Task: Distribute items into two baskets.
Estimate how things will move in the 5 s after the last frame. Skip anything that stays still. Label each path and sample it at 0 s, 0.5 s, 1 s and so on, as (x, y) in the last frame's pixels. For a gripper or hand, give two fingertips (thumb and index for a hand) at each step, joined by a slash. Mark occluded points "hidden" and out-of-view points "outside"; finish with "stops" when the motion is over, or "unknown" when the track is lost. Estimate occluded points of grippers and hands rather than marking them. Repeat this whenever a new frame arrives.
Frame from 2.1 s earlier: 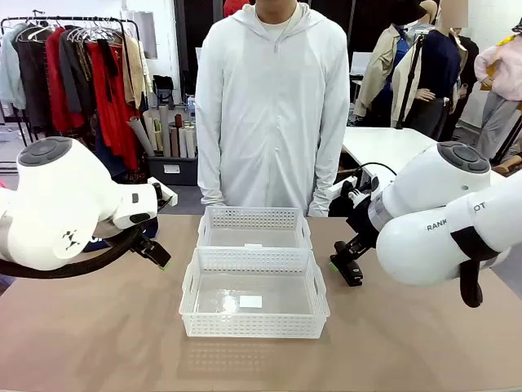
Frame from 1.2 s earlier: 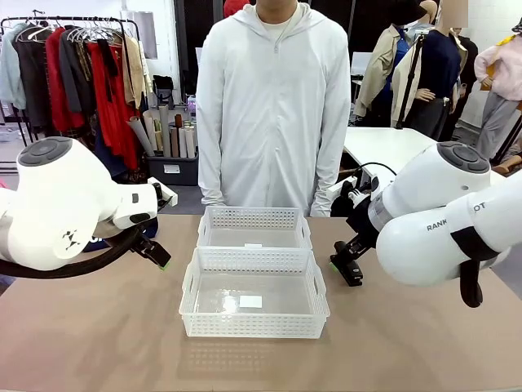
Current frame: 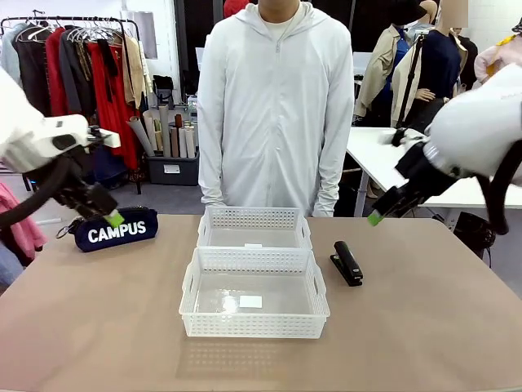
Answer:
hand on the left: outside outside outside (233, 190)/(232, 198) (205, 189)/(194, 198) (177, 187)/(156, 197) (159, 186)/(132, 197) (155, 186)/(128, 197) (159, 182)/(132, 194) (164, 179)/(138, 191) (166, 176)/(139, 188)
robot's left gripper: (121, 224)/(93, 217) (59, 215)/(35, 211) (17, 199)/outside (16, 201)/outside (2, 194)/outside (4, 195)/outside (4, 195)/outside (5, 195)/outside (26, 185)/(4, 187) (63, 180)/(42, 177) (86, 176)/(69, 170)
robot's right gripper: (395, 217)/(371, 223) (436, 205)/(413, 204) (470, 200)/(449, 192) (484, 196)/(466, 187) stops

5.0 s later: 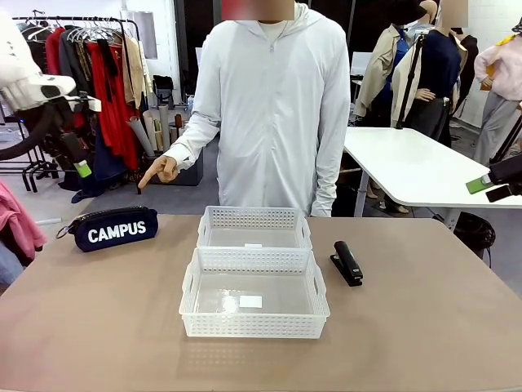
robot's left gripper: (86, 176)/(69, 170) (100, 180)/(85, 175) (106, 182)/(92, 175) (105, 182)/(91, 174) (106, 182)/(92, 174) (111, 194)/(101, 185) (110, 206)/(105, 196) (113, 221)/(110, 208) (115, 231)/(113, 218) (114, 233)/(112, 222) (113, 232)/(112, 227)

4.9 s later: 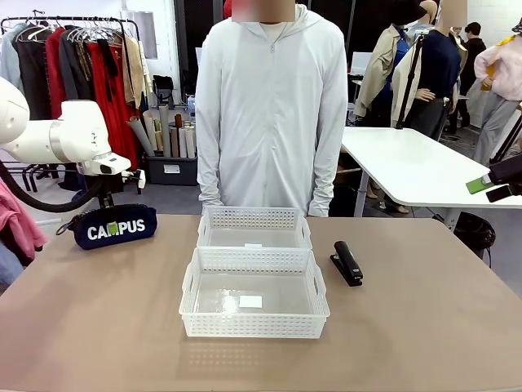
navy CAMPUS pencil case: (114, 226) (114, 225) (114, 225) (106, 208) (78, 193) (66, 182) stops
hand on the left: outside outside outside outside outside outside (233, 219)/(228, 229) (259, 157)/(264, 165) (271, 173)/(263, 182) (265, 183)/(254, 201) (263, 184)/(253, 201)
robot's left gripper: (113, 233)/(112, 226) (113, 231)/(113, 228) (113, 231)/(113, 228) (107, 217)/(106, 214) (76, 199)/(76, 195) (62, 188)/(63, 184) (62, 189)/(64, 185) stops

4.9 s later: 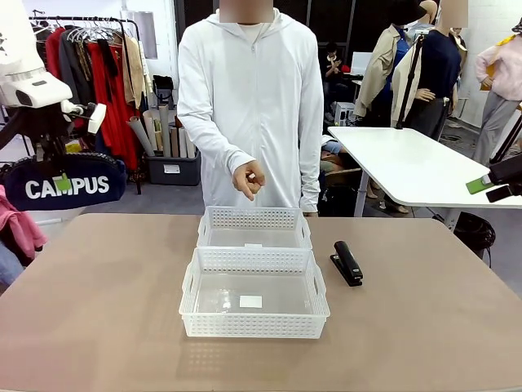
navy CAMPUS pencil case: (65, 181) (76, 191) (89, 224) (107, 233) (126, 245) (146, 260) (163, 265) (127, 250) (66, 232) (73, 234) (73, 234)
hand on the left: (263, 183)/(253, 200) (263, 187)/(253, 204) (263, 189)/(253, 207) (262, 192)/(253, 209) (262, 193)/(254, 209) (261, 193)/(255, 207) (252, 144)/(237, 125) (238, 95)/(214, 48) (230, 93)/(207, 52) (231, 92)/(209, 53) (236, 92)/(216, 55)
robot's left gripper: (64, 190)/(66, 186) (75, 201)/(78, 196) (87, 232)/(91, 226) (100, 241)/(104, 235) (123, 252)/(128, 246) (138, 264)/(143, 258) (160, 270)/(165, 264) (137, 256)/(141, 250) (53, 239)/(58, 233) (71, 243)/(76, 237) (71, 243)/(76, 237)

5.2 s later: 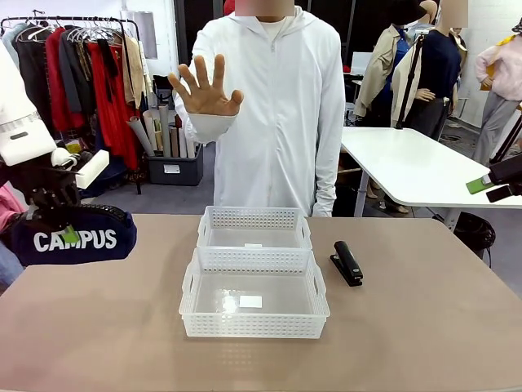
navy CAMPUS pencil case: (73, 234) (73, 234) (73, 234) (91, 228) (120, 219) (150, 209) (179, 203) (206, 200) (223, 203) (239, 207) (247, 213)
hand on the left: (238, 91)/(219, 55) (248, 128)/(233, 116) (257, 164)/(246, 177) (261, 179)/(251, 202) (261, 180)/(251, 203) (260, 180)/(251, 204) (262, 180)/(252, 204) (265, 180)/(255, 204) (266, 180)/(255, 204) (265, 179)/(255, 203) (263, 178)/(254, 198)
robot's left gripper: (71, 243)/(76, 237) (71, 243)/(76, 237) (71, 243)/(76, 237) (71, 243)/(76, 237) (103, 230)/(107, 225) (143, 214)/(146, 210) (178, 211)/(181, 208) (202, 207)/(204, 204) (220, 207)/(222, 204) (236, 212)/(237, 209) (245, 218)/(246, 215)

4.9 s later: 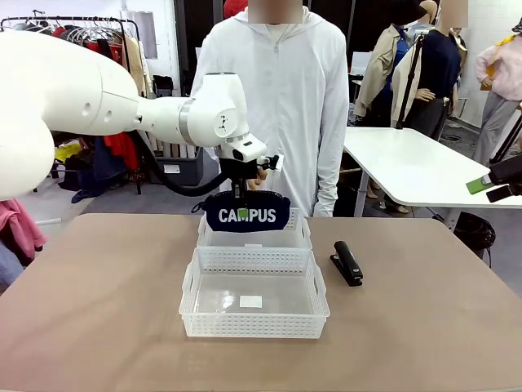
navy CAMPUS pencil case: (247, 212) (247, 221) (247, 227) (248, 229) (249, 229) (249, 233) (250, 238) stops
robot's left gripper: (244, 216)/(245, 212) (244, 226)/(245, 222) (244, 233)/(244, 229) (246, 232)/(246, 229) (247, 234)/(247, 230) (247, 235)/(248, 231) (247, 238)/(249, 226) (242, 226)/(245, 207) (233, 220)/(237, 203) stops

